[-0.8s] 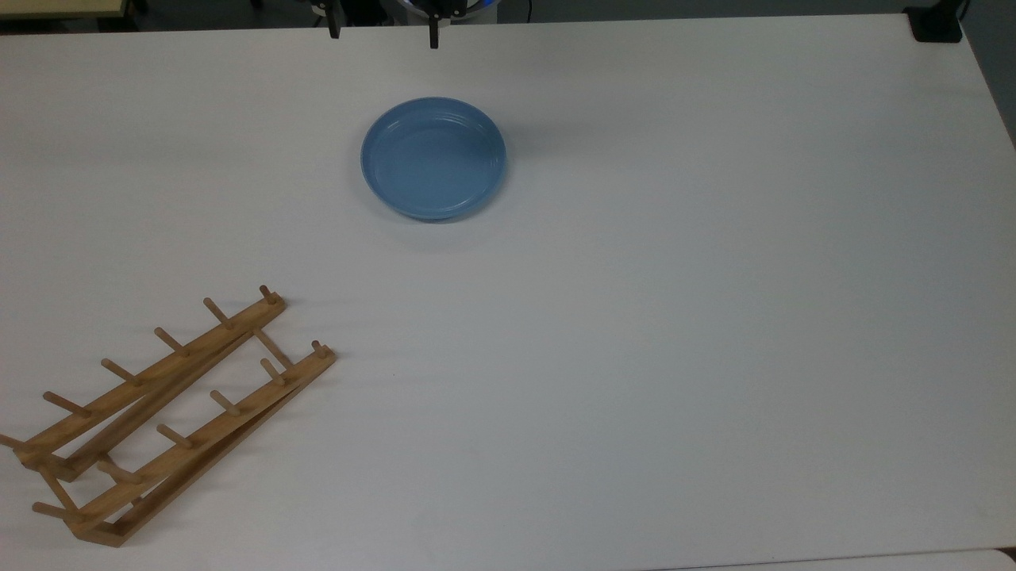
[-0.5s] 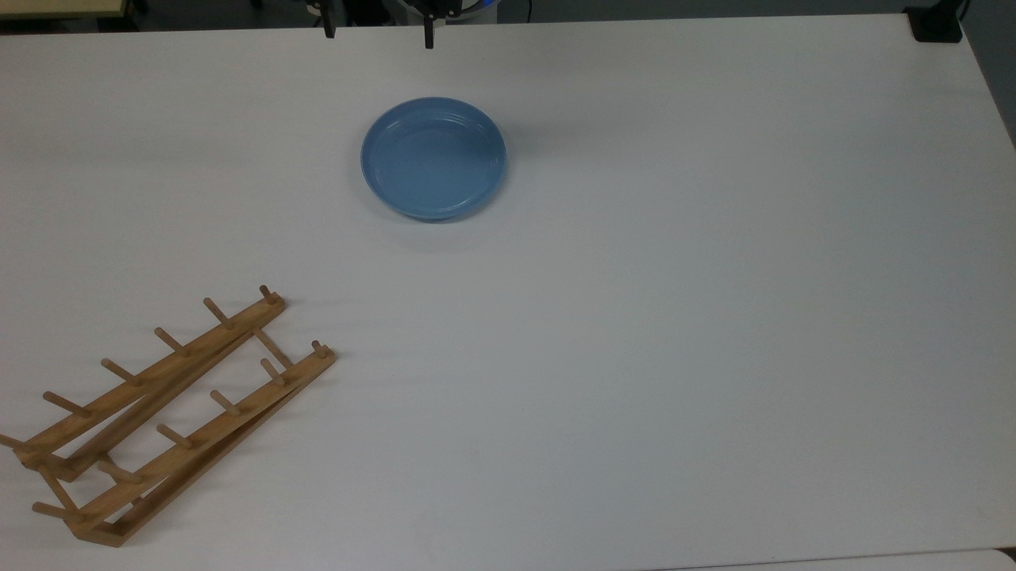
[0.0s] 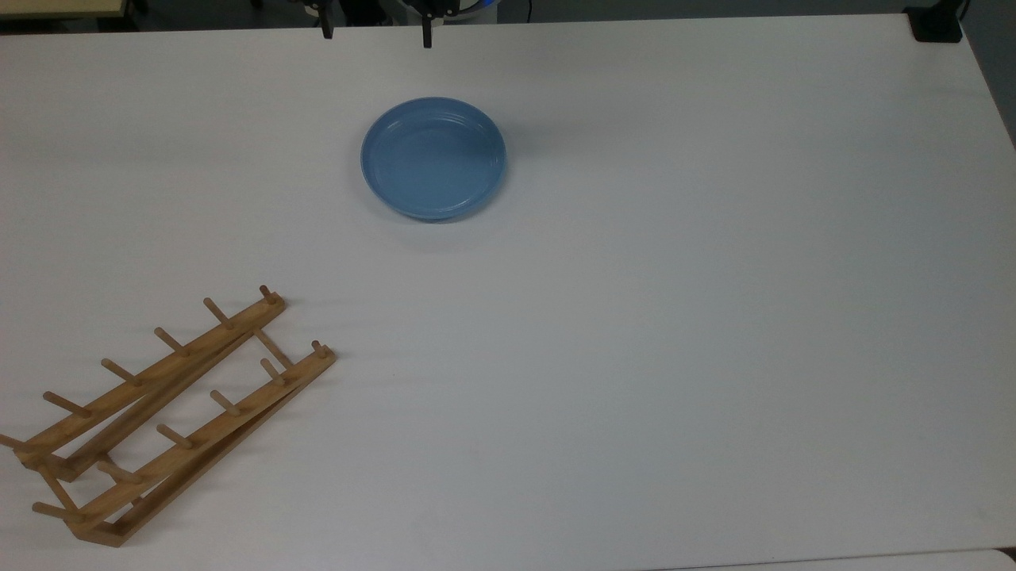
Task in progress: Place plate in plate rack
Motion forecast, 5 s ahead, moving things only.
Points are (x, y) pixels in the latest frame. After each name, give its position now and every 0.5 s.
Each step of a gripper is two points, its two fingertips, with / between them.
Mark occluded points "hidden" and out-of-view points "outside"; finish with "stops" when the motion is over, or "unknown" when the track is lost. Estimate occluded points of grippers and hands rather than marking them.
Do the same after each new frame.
blue plate: (433, 159) (433, 159) (433, 159) (433, 158) (432, 151) (428, 153) (414, 168) (358, 183) (207, 253) (111, 310) (87, 347)
gripper: (333, 35)/(423, 42) (305, 79)/(379, 48) (324, 153)/(365, 125) (341, 181)/(368, 161) (359, 179)/(367, 174) (361, 183)/(374, 176) (343, 193)/(345, 192) (269, 185)/(272, 185) (102, 203)/(107, 203) outside outside/(1, 274)

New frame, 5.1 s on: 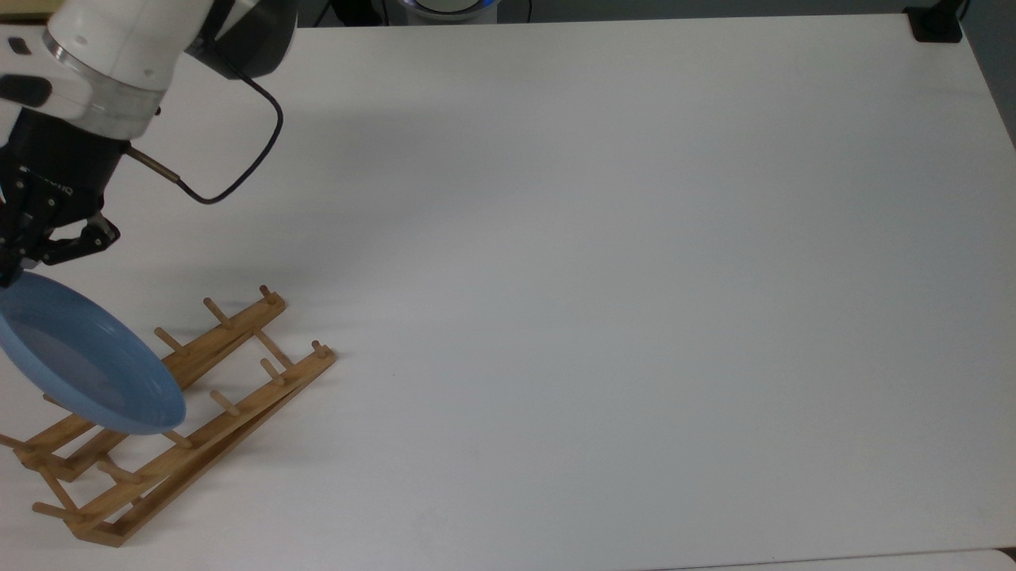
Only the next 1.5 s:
blue plate: (87, 352) (111, 361) (125, 368) (130, 371)
gripper: outside/(3, 279) (26, 295)/(31, 297) (23, 287)/(66, 311) (70, 275)/(154, 329)

